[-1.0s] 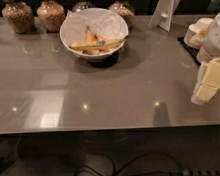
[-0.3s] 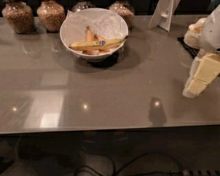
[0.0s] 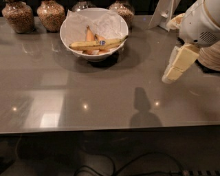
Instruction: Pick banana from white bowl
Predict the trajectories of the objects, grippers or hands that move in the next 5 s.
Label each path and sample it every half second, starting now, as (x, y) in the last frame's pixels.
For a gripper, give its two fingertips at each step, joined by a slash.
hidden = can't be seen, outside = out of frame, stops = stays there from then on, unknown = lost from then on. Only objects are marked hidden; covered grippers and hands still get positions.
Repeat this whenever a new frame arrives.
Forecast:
robot gripper: (167, 80)/(168, 26) (142, 63)/(146, 11) (128, 54)/(133, 3) (119, 51)/(121, 3) (106, 46)/(104, 8) (100, 42)/(98, 18) (98, 44)/(97, 24) (99, 49)/(97, 29) (101, 53)/(99, 33) (101, 52)/(100, 38) (101, 50)/(100, 39)

